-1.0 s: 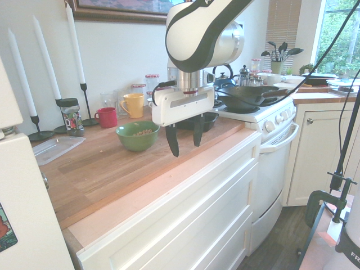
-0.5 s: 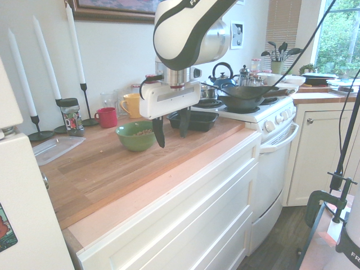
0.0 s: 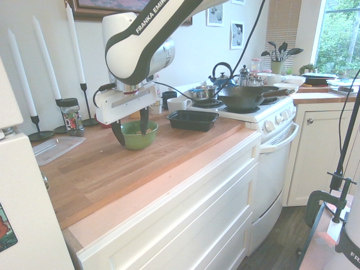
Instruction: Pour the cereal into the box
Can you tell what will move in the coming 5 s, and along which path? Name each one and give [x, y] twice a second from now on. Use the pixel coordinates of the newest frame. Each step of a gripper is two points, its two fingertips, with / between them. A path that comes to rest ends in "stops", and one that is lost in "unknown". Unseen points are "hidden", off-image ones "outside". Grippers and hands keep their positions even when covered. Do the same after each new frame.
green bowl: [137, 135] [136, 134] [136, 134] [136, 134] [137, 134] [139, 133] [145, 126] [160, 107] [175, 103] [178, 103] [182, 104]
robot gripper: [124, 146]/[143, 135] [115, 144]/[133, 130] [115, 146]/[130, 133] [122, 148]/[133, 137] [125, 149]/[133, 138] [127, 145]/[133, 135] [130, 135]/[137, 124] [143, 113]/[151, 105] [158, 105]/[166, 100] [162, 103]/[171, 98] [166, 101]/[176, 97]

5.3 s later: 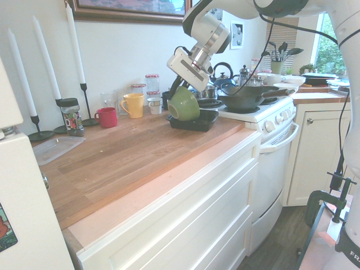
green bowl: [184, 105] [180, 102] [180, 102] [181, 102] [181, 100] [166, 94] [150, 97] [137, 112] [131, 131] [129, 136] [128, 137]
robot gripper: [169, 100]/[179, 96] [166, 95]/[177, 93] [168, 93]/[178, 92] [171, 89]/[181, 90] [173, 87]/[183, 89] [153, 86]/[164, 85] [133, 99]/[143, 92] [121, 122]/[129, 111] [117, 143]/[124, 132] [116, 149]/[122, 138] [115, 151]/[121, 140]

